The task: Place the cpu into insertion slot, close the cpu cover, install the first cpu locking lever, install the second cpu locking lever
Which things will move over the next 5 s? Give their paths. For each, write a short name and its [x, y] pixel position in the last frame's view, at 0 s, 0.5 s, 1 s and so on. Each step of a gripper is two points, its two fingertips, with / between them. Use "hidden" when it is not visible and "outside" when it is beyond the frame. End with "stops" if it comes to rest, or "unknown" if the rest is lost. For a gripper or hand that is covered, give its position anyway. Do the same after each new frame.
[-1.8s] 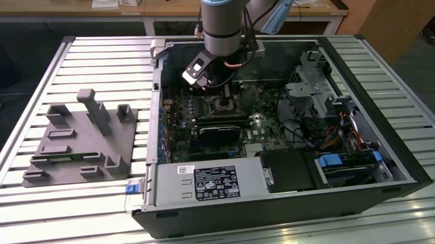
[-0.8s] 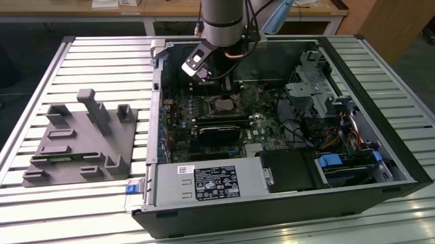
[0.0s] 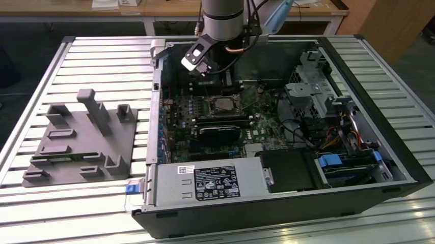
gripper: [227, 98]/[227, 98] [227, 98]/[227, 98] [227, 98]/[227, 98] [227, 98]/[227, 98] [227, 97]/[227, 97] [227, 94]/[227, 94] [228, 91]/[228, 91] [230, 91]/[230, 91] [235, 91]/[235, 91] [241, 91]/[241, 90] [246, 90]/[246, 90]

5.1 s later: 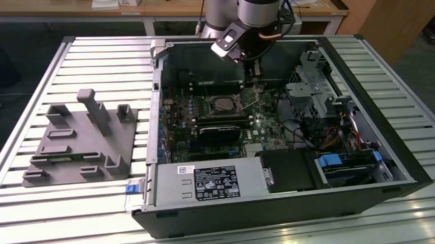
gripper: [248, 90]/[247, 90] [253, 90]/[253, 90] [259, 90]/[259, 90] [264, 90]/[264, 89] [266, 91]/[266, 91] [265, 93]/[265, 93] [264, 95]/[264, 95] [263, 98]/[263, 97] [262, 98]/[262, 98] stops

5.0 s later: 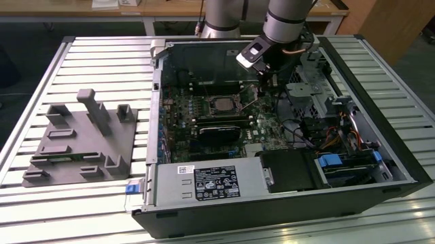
metal cpu locking lever: [251, 102] [249, 101] [247, 100] [245, 99] [243, 98] [241, 99] [238, 99] [235, 100] [234, 100] stops
gripper: [259, 99]/[259, 99] [257, 99]/[256, 99] [256, 99]/[256, 99] [252, 99]/[252, 99] [247, 99]/[247, 99] [241, 100]/[241, 99] [235, 100]/[235, 100] [229, 100]/[229, 100] [226, 102]/[225, 102] stops

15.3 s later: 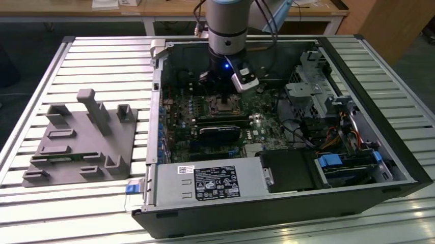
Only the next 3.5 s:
gripper: [224, 105]/[224, 105] [222, 105]/[222, 105] [218, 106]/[218, 106] [215, 107]/[215, 107] stops

